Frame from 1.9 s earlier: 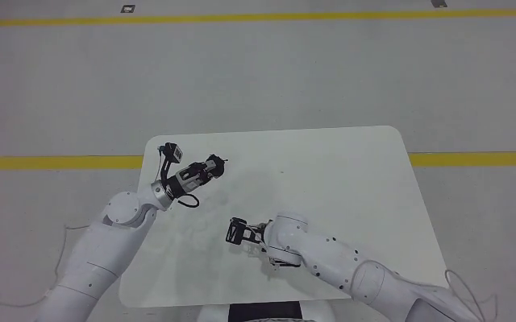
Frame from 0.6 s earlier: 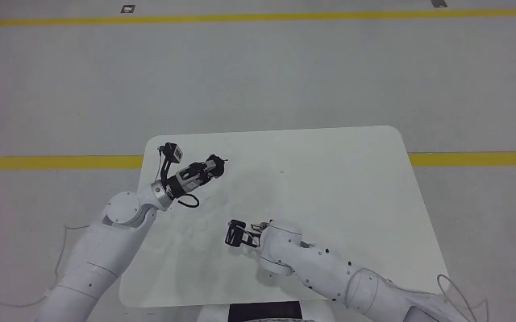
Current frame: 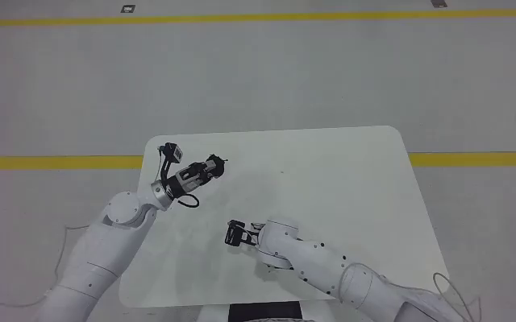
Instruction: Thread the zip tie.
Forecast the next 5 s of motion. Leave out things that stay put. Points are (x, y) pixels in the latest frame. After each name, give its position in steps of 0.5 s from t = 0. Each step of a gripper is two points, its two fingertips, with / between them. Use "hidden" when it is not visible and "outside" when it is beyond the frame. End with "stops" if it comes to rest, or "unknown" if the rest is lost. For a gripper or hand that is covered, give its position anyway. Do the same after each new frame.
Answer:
robot's right gripper: (271, 240)/(274, 229) (270, 241)/(274, 223) (267, 234)/(272, 218) (263, 232)/(267, 217) (265, 224)/(265, 223) (266, 225)/(266, 224) (262, 231)/(267, 218) (266, 232)/(271, 219) (261, 228)/(264, 221) (260, 227)/(262, 219) (261, 224)/(261, 223)

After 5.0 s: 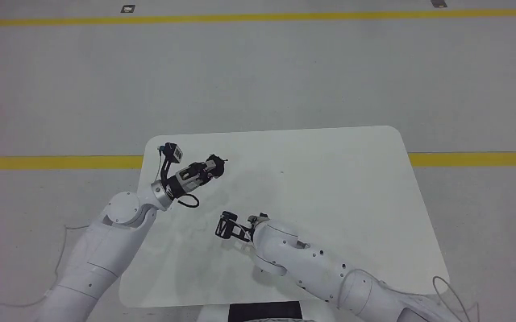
robot's right gripper: (261, 224)/(261, 223) (262, 225)/(262, 224) (260, 244)/(268, 222) (262, 250)/(268, 237) (264, 245)/(267, 238) stops

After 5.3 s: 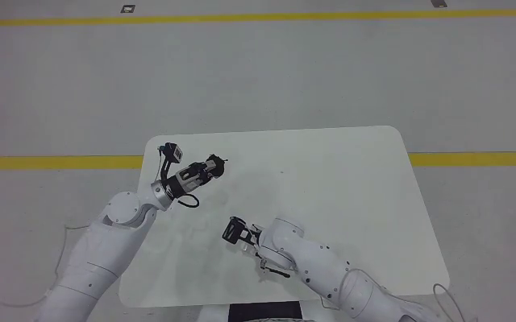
black zip tie: (217, 162) (217, 162) (217, 162) (217, 162) (217, 162) (217, 162) (218, 173) (220, 186) (221, 186) (224, 187) (226, 187)
black zip tie: hidden hidden hidden hidden hidden (245, 231) (244, 211) (242, 187) (245, 180) (249, 177) (253, 174)
robot's left gripper: (226, 162)/(226, 162) (226, 162)/(226, 162) (226, 162)/(226, 162) (226, 162)/(226, 162) (226, 162)/(226, 162) (226, 162)/(226, 162) (229, 174)/(229, 174) (230, 186)/(230, 186) (231, 186)/(231, 186) (235, 193)/(235, 193) (239, 193)/(238, 192)
robot's right gripper: (266, 246)/(269, 240) (267, 245)/(268, 241) (268, 243)/(268, 243) (264, 244)/(264, 244) (251, 236)/(251, 236) (246, 231)/(246, 231) (243, 202)/(243, 201) (245, 188)/(245, 187) (249, 181)/(249, 181) (250, 179)/(250, 178) (252, 177)/(252, 177)

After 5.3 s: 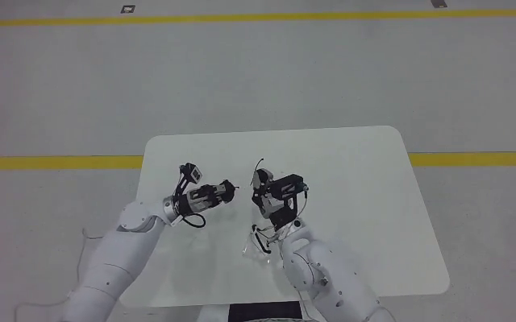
black zip tie: (255, 172) (250, 175) (246, 174) (244, 173) (243, 174) (242, 175) (242, 174) (241, 174) (242, 173) (245, 171) (253, 171)
robot's right gripper: (258, 171)/(259, 171) (255, 173)/(255, 172) (250, 172)/(251, 172) (247, 173)/(248, 172) (247, 172)/(247, 172) (246, 173)/(247, 173) (246, 173)/(246, 172) (245, 173)/(246, 173) (246, 172)/(247, 172) (248, 169)/(249, 169) (258, 168)/(258, 168)

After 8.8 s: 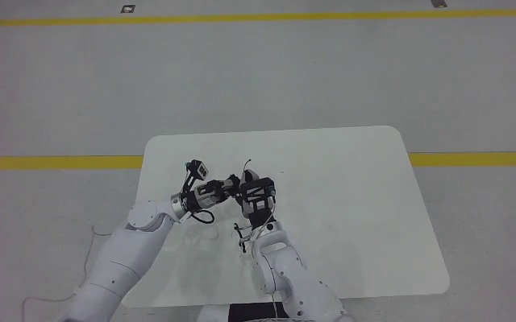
robot's right gripper: (247, 172)/(248, 172) (249, 170)/(250, 170) (249, 169)/(250, 169) (247, 172)/(248, 172) (249, 169)/(249, 169) (247, 172)/(247, 172) (248, 169)/(248, 169) (246, 171)/(247, 171) (248, 170)/(249, 170) (247, 171)/(248, 170) (235, 174)/(268, 168)

